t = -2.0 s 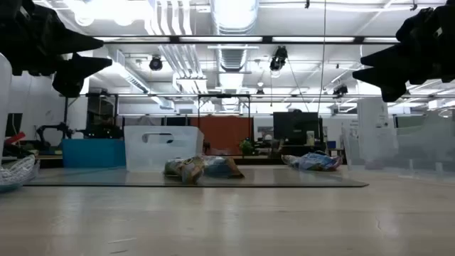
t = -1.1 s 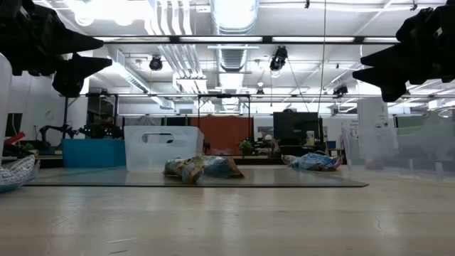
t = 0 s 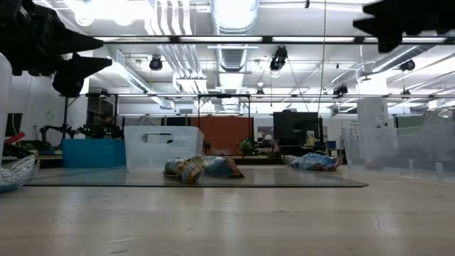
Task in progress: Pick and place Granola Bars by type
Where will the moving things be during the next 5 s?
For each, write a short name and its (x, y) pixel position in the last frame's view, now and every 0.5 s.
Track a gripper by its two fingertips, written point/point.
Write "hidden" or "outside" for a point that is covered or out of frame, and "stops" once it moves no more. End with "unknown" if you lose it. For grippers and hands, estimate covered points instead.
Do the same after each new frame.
light blue granola bar: (299, 161) (299, 161) (299, 161) (299, 161) (299, 161) (299, 161) (299, 161) (299, 161) (299, 161) (298, 160) (294, 149)
robot's right gripper: (360, 10)/(352, 22) outside/(332, 1) (317, 21)/(326, 24) (295, 41)/(308, 44) (287, 84)/(305, 84) (283, 117)/(302, 116) (285, 141)/(304, 138) (287, 158)/(307, 155) (290, 165)/(309, 161) (292, 166)/(304, 163) (298, 164)/(300, 163)

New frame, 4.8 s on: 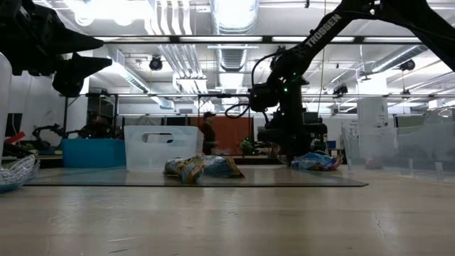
light blue granola bar: (296, 160) (290, 133) (284, 105) (275, 56) (281, 24) (323, 39) (361, 79) (375, 119) (379, 139) (383, 152) (383, 158)
robot's right gripper: (295, 165)/(301, 163) (293, 153)/(293, 153) (279, 106)/(279, 106) (271, 61)/(271, 61) (273, 23)/(273, 23) (326, 45)/(325, 45) (363, 84)/(362, 84) (377, 127)/(376, 127) (381, 151)/(380, 151) (382, 156)/(381, 155) (385, 156)/(378, 155)

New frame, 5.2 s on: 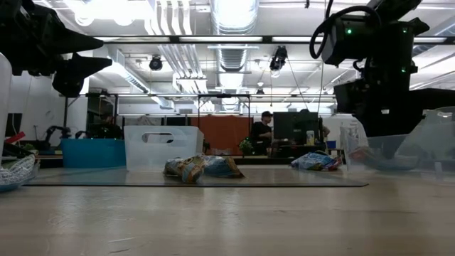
red and white granola bar: (329, 162) (329, 162) (329, 162) (329, 162) (329, 162) (329, 162) (329, 162) (330, 162) (333, 160) (328, 137) (325, 101)
robot's right gripper: (387, 156)/(376, 154) (392, 130)/(379, 129) (348, 82)/(353, 86) (350, 83)/(366, 88) (336, 100)/(354, 104) (316, 138)/(335, 140) (319, 160)/(339, 161) (325, 165)/(340, 164) (332, 163)/(333, 163) (324, 139)/(325, 139) (317, 104)/(317, 104)

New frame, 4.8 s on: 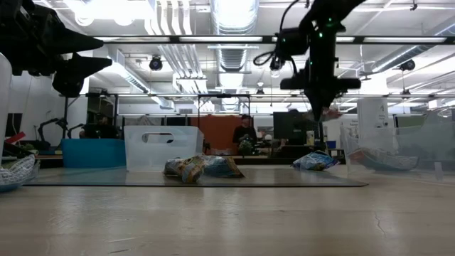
red and white granola bar: (323, 115) (329, 80) (346, 48) (401, 37) (417, 67) (413, 98) (410, 123) (409, 128) (408, 138) (407, 148) (407, 158)
robot's right gripper: (318, 118)/(319, 118) (321, 85)/(321, 85) (335, 54)/(335, 54) (406, 45)/(406, 45) (410, 80)/(410, 80) (418, 119)/(418, 119) (402, 132)/(402, 132) (399, 135)/(399, 135) (399, 148)/(399, 148) (406, 159)/(406, 159) (409, 163)/(408, 163)

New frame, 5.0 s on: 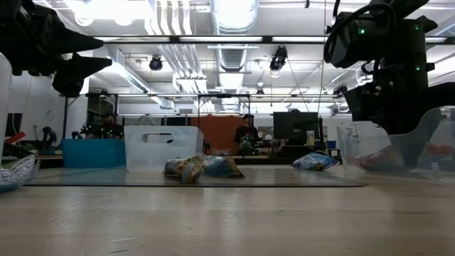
robot's right gripper: (409, 163)/(408, 163) (416, 160)/(397, 159) (415, 143)/(389, 143) (352, 85)/(352, 91) (315, 51)/(332, 56) (331, 77)/(359, 78) (350, 126)/(384, 125) (356, 154)/(392, 153) (357, 163)/(390, 162) (366, 163)/(381, 163) (373, 163)/(375, 163)

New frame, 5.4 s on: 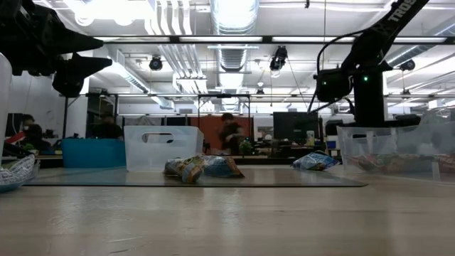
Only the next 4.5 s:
red and yellow granola bar: hidden hidden hidden (314, 38) (322, 9) hidden hidden hidden (413, 115) (410, 125)
robot's right gripper: (370, 158)/(371, 158) (345, 130)/(345, 130) (314, 75)/(314, 75) (323, 41)/(323, 41) outside outside (383, 52)/(383, 52) (426, 89)/(426, 89) (437, 114)/(437, 114) (435, 128)/(435, 128)

